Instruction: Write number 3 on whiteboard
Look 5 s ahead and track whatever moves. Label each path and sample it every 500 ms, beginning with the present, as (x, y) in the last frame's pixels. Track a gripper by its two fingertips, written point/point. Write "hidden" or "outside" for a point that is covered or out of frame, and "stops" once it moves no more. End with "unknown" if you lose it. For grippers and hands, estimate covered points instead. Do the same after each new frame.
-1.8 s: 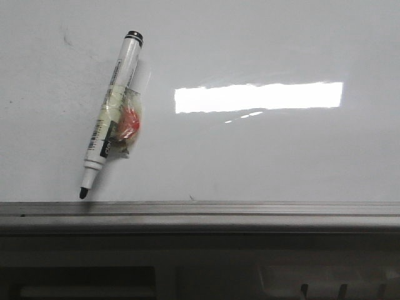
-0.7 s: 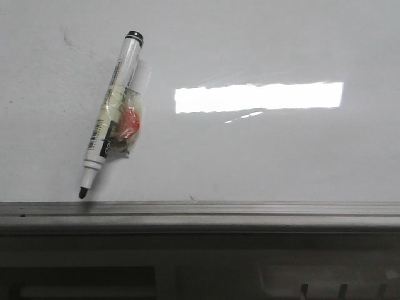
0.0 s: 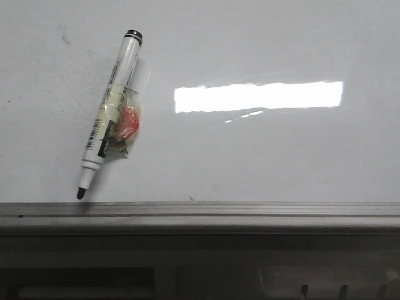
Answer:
white marker with taped red magnet: (112, 112) (112, 112) (112, 112) (108, 110) (112, 98) (191, 0) (196, 0) (197, 0) (200, 0) (221, 0) (227, 0)
left gripper: outside outside (4, 96)/(0, 137) (57, 128)/(45, 151) (110, 144)/(92, 150) (162, 22)/(153, 25) (157, 25)/(151, 28) (153, 28)/(149, 30) outside outside outside

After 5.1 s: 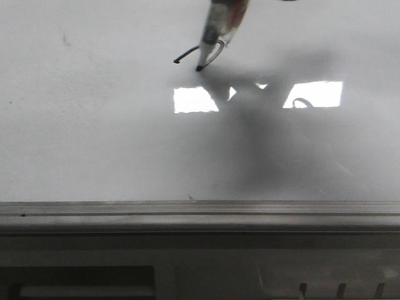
white marker with taped red magnet: (225, 0) (238, 9) (208, 88) hidden hidden hidden hidden (57, 3) (89, 13) (120, 114) (132, 155)
left gripper: outside outside outside outside outside outside (99, 7)/(82, 19) (90, 85)/(72, 94) (121, 86)/(105, 95) (145, 79)/(110, 94) (156, 76)/(112, 93)
right gripper: (211, 0)/(230, 0) (226, 2)/(245, 0) (186, 97)/(209, 91) outside outside outside outside outside outside outside outside

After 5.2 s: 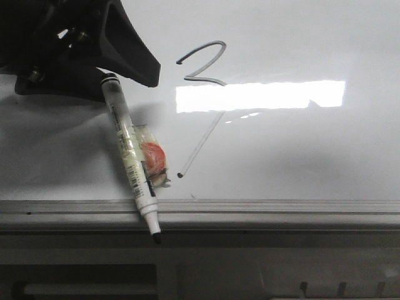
left gripper: (157, 75)/(112, 92) (161, 62)/(114, 84) (138, 18)/(92, 27) outside outside outside outside outside outside outside outside

